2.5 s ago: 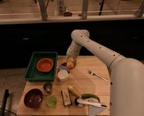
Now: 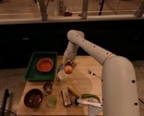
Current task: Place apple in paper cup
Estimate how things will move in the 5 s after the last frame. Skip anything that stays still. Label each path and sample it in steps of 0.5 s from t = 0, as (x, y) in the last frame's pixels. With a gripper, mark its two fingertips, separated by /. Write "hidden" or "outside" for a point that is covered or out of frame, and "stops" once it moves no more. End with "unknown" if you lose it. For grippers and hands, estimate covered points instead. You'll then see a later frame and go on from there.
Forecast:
red-yellow apple: (68, 70) (68, 70) (67, 70) (66, 70) (65, 70) (62, 70) (63, 74) (63, 75) stops
robot's right gripper: (66, 69)/(65, 69) (66, 69)/(65, 69) (65, 70)/(64, 70) (64, 70)/(63, 69) (63, 70)/(61, 69) (66, 70)/(55, 69) (68, 70)/(53, 68) stops

